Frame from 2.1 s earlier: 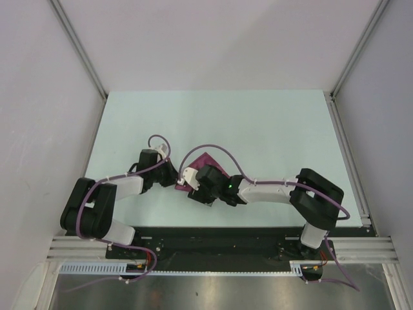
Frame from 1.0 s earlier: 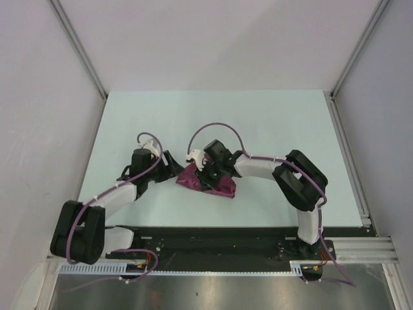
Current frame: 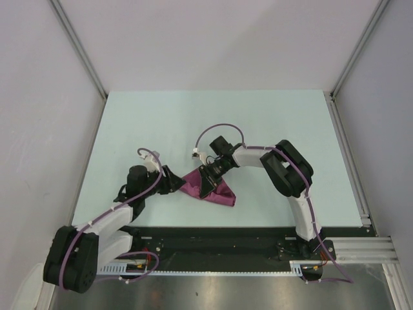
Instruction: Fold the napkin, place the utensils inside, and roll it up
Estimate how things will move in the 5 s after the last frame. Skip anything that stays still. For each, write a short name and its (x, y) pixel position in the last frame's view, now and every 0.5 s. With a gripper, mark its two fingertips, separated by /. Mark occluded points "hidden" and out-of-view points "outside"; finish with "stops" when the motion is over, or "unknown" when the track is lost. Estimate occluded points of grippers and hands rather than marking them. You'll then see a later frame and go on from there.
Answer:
robot's left gripper: (178, 182)/(185, 181) (182, 181)/(182, 181) (183, 179)/(183, 179) (184, 178)/(184, 178) (184, 177)/(185, 176) (173, 173)/(185, 169) (171, 176)/(183, 172) (180, 180)/(181, 180) (182, 179)/(182, 179) stops
robot's right gripper: (201, 197)/(201, 196) (201, 193)/(204, 191) (198, 184)/(205, 175) (199, 195)/(204, 183) (201, 195)/(207, 185) (203, 189)/(205, 186) (201, 193)/(202, 191) (200, 195)/(202, 192) (202, 184)/(208, 177) (194, 194)/(199, 181) (198, 197)/(202, 185)

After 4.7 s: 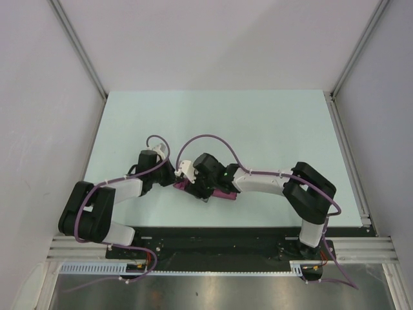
robot's left gripper: (183, 178)/(183, 178) (181, 178)/(183, 177) (173, 171)/(179, 169) (172, 177)/(180, 174) (178, 177)/(184, 175) (183, 177)/(183, 177) (185, 175)/(185, 175) (185, 174)/(185, 174) (185, 174)/(186, 174) (175, 168)/(185, 163) (178, 174)/(187, 170)
robot's right gripper: (197, 196)/(201, 184) (198, 196)/(203, 184) (200, 188)/(203, 180) (199, 184)/(200, 182) (199, 186)/(199, 185) (198, 189)/(200, 185) (195, 186)/(202, 175) (196, 191)/(201, 177) (197, 187)/(202, 176) (199, 182)/(201, 179) (198, 190)/(199, 189)

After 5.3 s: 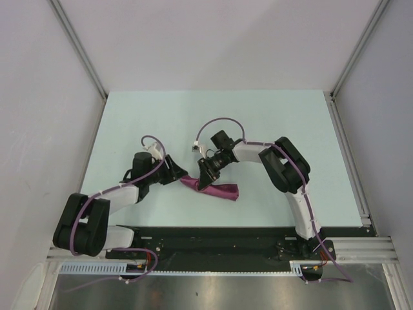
magenta cloth napkin: (210, 188) (210, 187) (210, 185) (210, 185) (210, 185) (212, 183) (213, 179) (219, 177) (214, 179) (209, 181) (209, 182)
robot's left gripper: (180, 175)/(187, 172) (186, 175)/(186, 175) (187, 174)/(187, 174) (187, 173)/(187, 173) (187, 172)/(187, 172) (185, 170)/(190, 168) (172, 160)/(183, 154) (167, 154)/(179, 148) (163, 154)/(176, 147) stops
robot's right gripper: (198, 190)/(199, 188) (198, 188)/(201, 186) (202, 174)/(209, 167) (197, 190)/(203, 174) (201, 190)/(207, 175) (202, 187)/(207, 177) (204, 181)/(208, 176) (211, 176)/(215, 174) (207, 177)/(212, 174) (197, 182)/(206, 176) (196, 183)/(210, 175)

